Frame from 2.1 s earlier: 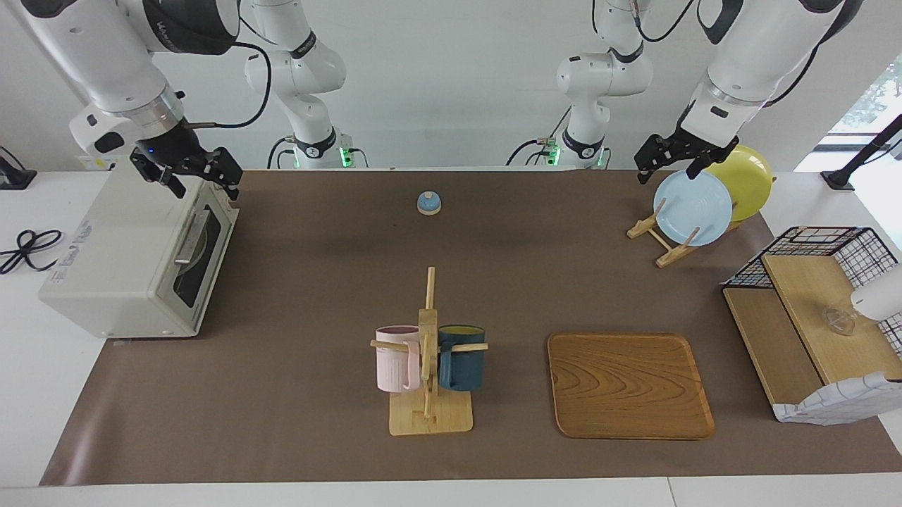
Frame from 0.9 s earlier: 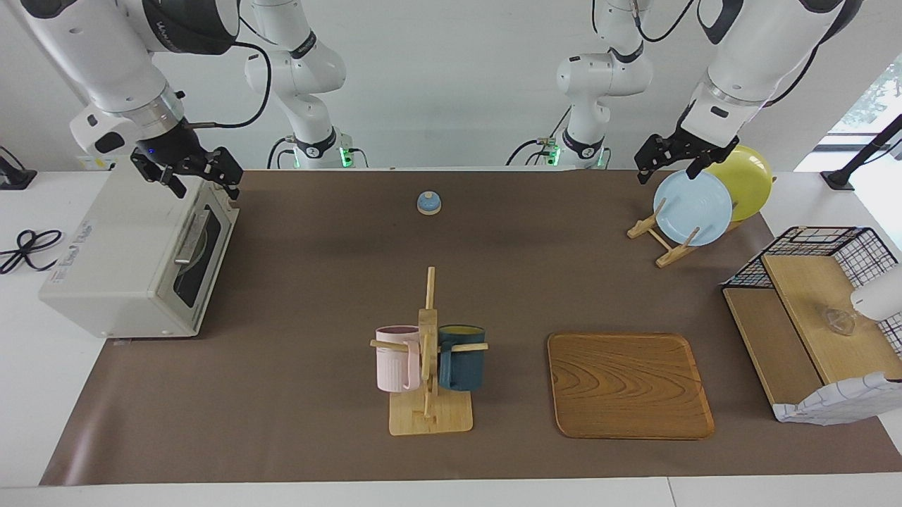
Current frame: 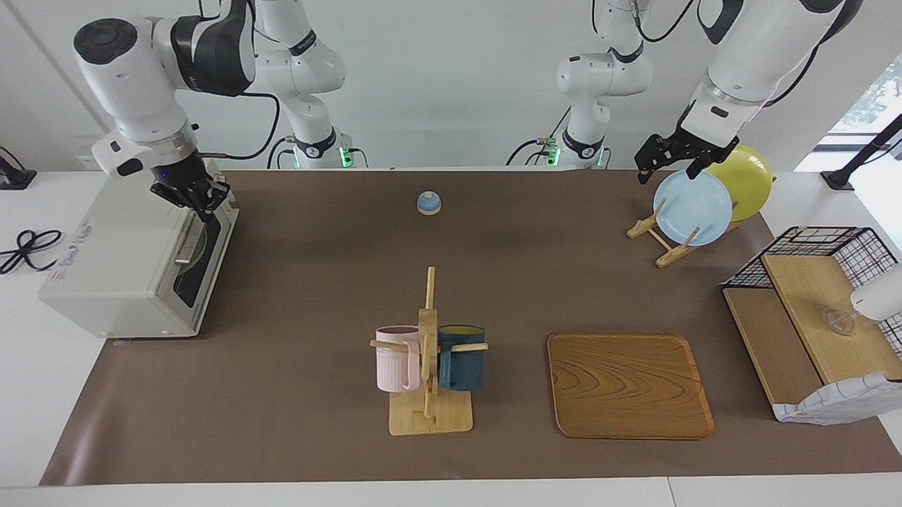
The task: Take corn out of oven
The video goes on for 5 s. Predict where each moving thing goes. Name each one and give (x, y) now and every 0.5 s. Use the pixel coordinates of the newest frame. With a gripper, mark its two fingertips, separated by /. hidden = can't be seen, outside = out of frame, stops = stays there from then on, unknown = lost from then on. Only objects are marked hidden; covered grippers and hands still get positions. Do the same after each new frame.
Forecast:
toaster oven door: (202, 259) (202, 259) (202, 259) (202, 259) (202, 259) (202, 259) (208, 258) (225, 259) (238, 265) (243, 270) (247, 277)
robot's right gripper: (206, 218)/(207, 218) (196, 225)/(197, 225) (198, 227)/(199, 227) (192, 228)/(192, 228) (194, 230)/(194, 230) (195, 230)/(195, 231) (215, 241)/(216, 241) (251, 265)/(251, 265) (269, 289)/(269, 289) (278, 296)/(279, 296) (298, 296)/(298, 296)

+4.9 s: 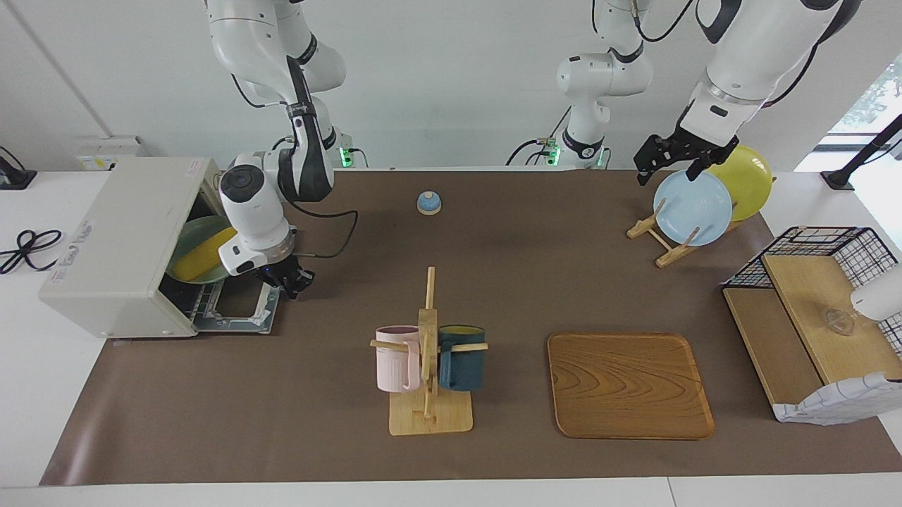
pale green plate: (199, 251) (199, 251) (203, 252) (204, 252) (202, 251) (209, 251) (272, 263) (324, 274) (428, 268) (434, 269) (440, 274)
yellow corn cob: (206, 252) (206, 254) (209, 255) (209, 255) (206, 254) (211, 252) (266, 259) (314, 268) (421, 261) (426, 262) (445, 274)
robot's left gripper: (646, 179)/(692, 174) (646, 180)/(691, 175) (647, 184)/(692, 179) (643, 187)/(689, 183) (642, 188)/(687, 184) (639, 188)/(685, 185) (637, 188)/(682, 186) (634, 190)/(680, 189) (630, 195)/(675, 195) (620, 195)/(666, 197) (603, 195)/(649, 200)
robot's right gripper: (292, 296)/(292, 296) (291, 281)/(298, 283) (238, 257)/(248, 262) (238, 251)/(248, 256) (237, 258)/(244, 261) (244, 258)/(245, 259) (310, 263)/(311, 263) (396, 284)/(398, 284) (465, 278)/(466, 279) (468, 286)/(474, 290) (394, 290)/(401, 293)

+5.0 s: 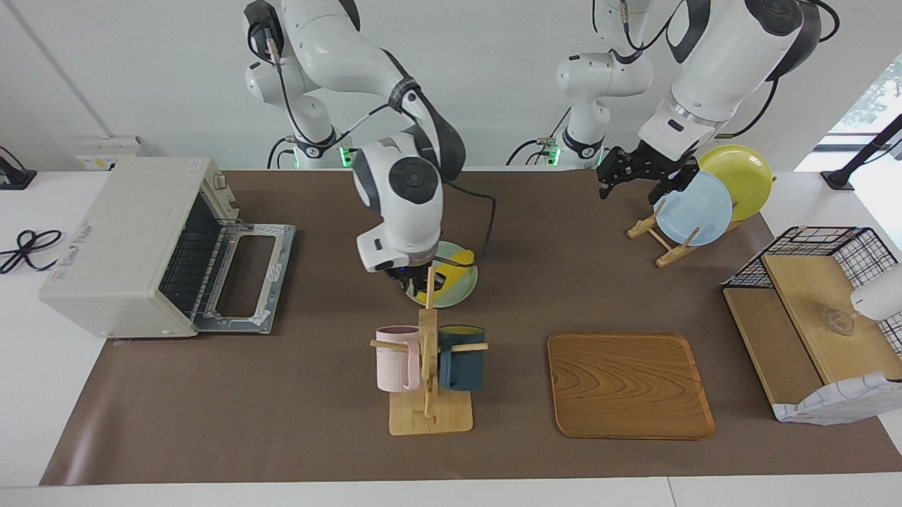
toaster oven door: (247, 277) (247, 277) (247, 277) (241, 270) (211, 259) (202, 259) stops
yellow corn cob: (445, 275) (443, 275) (443, 275) (443, 276) (441, 277) (441, 279) (441, 279) (440, 281) (490, 284) (579, 310) (621, 355)
robot's left gripper: (602, 195)/(647, 200) (501, 209)/(542, 223) (438, 222)/(474, 240) (427, 246)/(462, 263) (433, 257)/(467, 274) (431, 263)/(464, 280) (431, 265)/(464, 282) (437, 270)/(456, 279) (471, 268)/(494, 275) (571, 298)/(596, 299) (614, 355)/(638, 352)
robot's right gripper: (390, 290)/(396, 293) (310, 283)/(310, 283) (288, 274)/(289, 274) (283, 270)/(284, 270) (228, 234)/(228, 235) (199, 227)/(199, 227) (213, 205)/(228, 209) (220, 196)/(264, 205) (215, 202)/(263, 203) (202, 206)/(254, 205) (196, 213)/(248, 211)

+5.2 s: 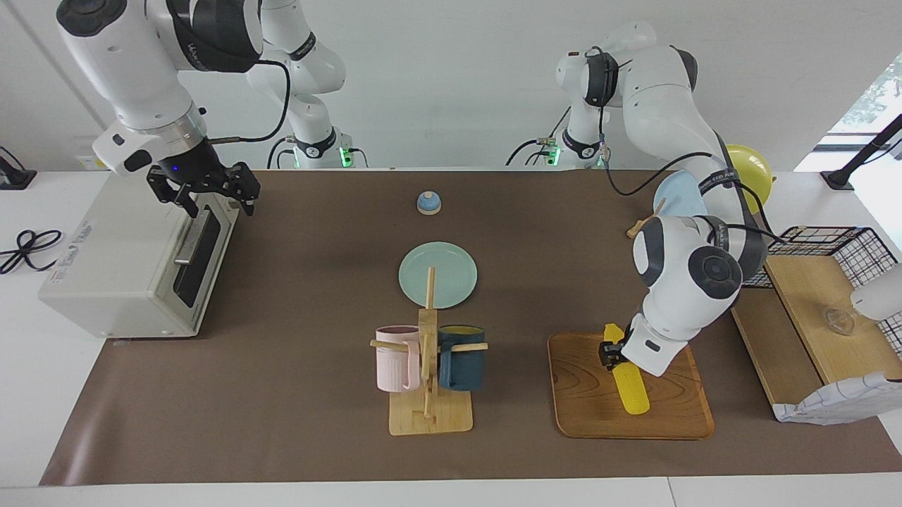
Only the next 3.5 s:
yellow corn cob: (626, 370) (639, 385) (637, 393) (632, 394) stops
robot's left gripper: (613, 366)/(636, 363) (625, 381)/(649, 377) (623, 389)/(647, 385) (619, 380)/(660, 373) (651, 301)/(696, 294) (663, 205)/(710, 200) (648, 170)/(693, 165) (641, 181)/(687, 176)

